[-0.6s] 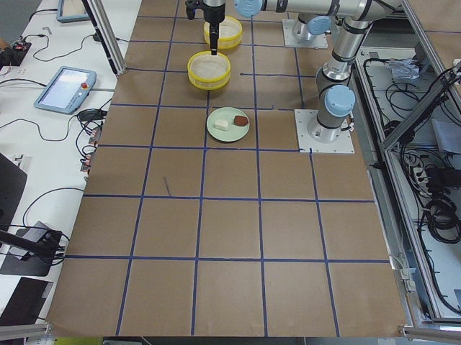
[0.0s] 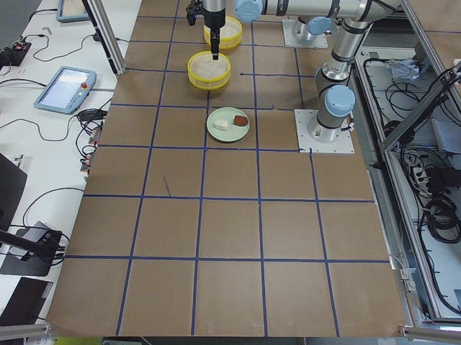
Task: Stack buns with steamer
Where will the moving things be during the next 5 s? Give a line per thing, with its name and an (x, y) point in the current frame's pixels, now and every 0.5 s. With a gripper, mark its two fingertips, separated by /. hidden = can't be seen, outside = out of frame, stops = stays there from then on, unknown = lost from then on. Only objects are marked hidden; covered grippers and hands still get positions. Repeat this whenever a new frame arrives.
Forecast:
white bun: (221, 125) (221, 125) (221, 125) (221, 125) (219, 122) (212, 112) (207, 97) (202, 78) (200, 65) hidden hidden
yellow steamer tier: (223, 32) (223, 32) (223, 32) (223, 32) (223, 32) (223, 32) (221, 32) (219, 31) (217, 29) (215, 24) (214, 33)
left gripper: (215, 60)/(215, 57) (218, 83)/(216, 79) (220, 106)/(217, 101) (223, 120)/(218, 115) (224, 125)/(217, 120) (215, 114)/(210, 109) (209, 98)/(204, 94) (205, 81)/(200, 76) (204, 75)/(199, 69) (211, 95)/(207, 89) (223, 107)/(219, 101)
right gripper: outside outside outside outside outside (216, 24)/(216, 19) (216, 23)/(216, 19) (215, 22)/(215, 18) (214, 19)/(214, 15) (213, 14)/(213, 10) (214, 23)/(214, 19)

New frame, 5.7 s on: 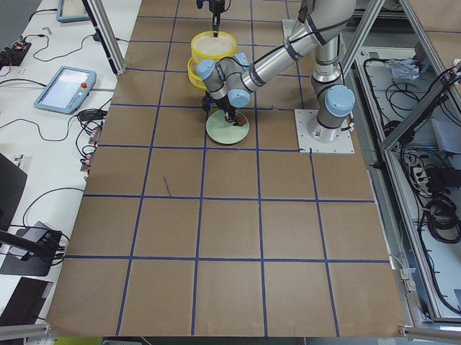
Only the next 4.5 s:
brown bun: (240, 121) (224, 103) (208, 85) hidden hidden hidden hidden hidden hidden (203, 55)
yellow steamer tier: (213, 47) (213, 49) (212, 51) (212, 55) (212, 58) stops
left gripper: (239, 124)/(236, 119) (224, 106)/(220, 101) (210, 89)/(205, 83) (202, 73)/(198, 67) (202, 64)/(197, 59) (204, 59)/(200, 54) (205, 58)/(200, 53) (201, 65)/(197, 60) (200, 67)/(198, 62) (204, 57)/(204, 53)
right gripper: (215, 37)/(215, 33) (215, 39)/(215, 35) (215, 40)/(215, 37) (214, 43)/(214, 40) (214, 45)/(214, 41) (214, 45)/(214, 42) (209, 28)/(209, 24) outside outside outside

